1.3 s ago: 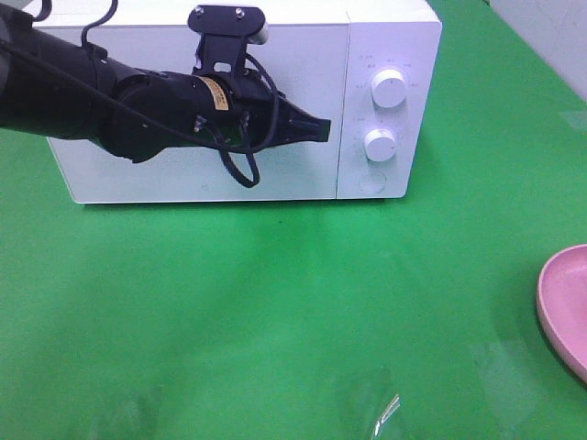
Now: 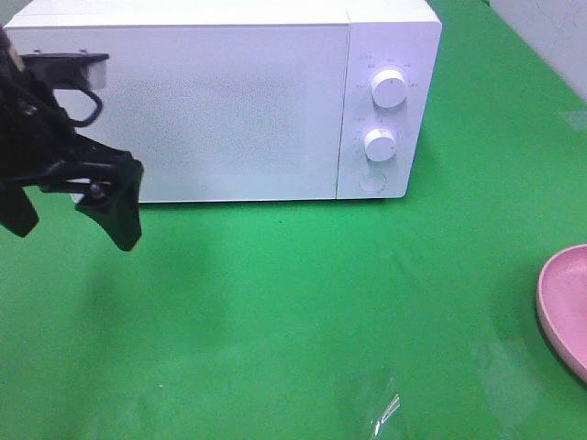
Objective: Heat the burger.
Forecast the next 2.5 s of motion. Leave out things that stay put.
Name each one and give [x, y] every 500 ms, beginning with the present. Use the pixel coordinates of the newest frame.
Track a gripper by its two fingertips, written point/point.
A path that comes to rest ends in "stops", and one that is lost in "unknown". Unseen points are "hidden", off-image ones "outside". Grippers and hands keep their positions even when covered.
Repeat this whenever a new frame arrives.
black robot gripper: [22, 236]/[127, 249] [0, 218]/[40, 231] outside outside outside outside

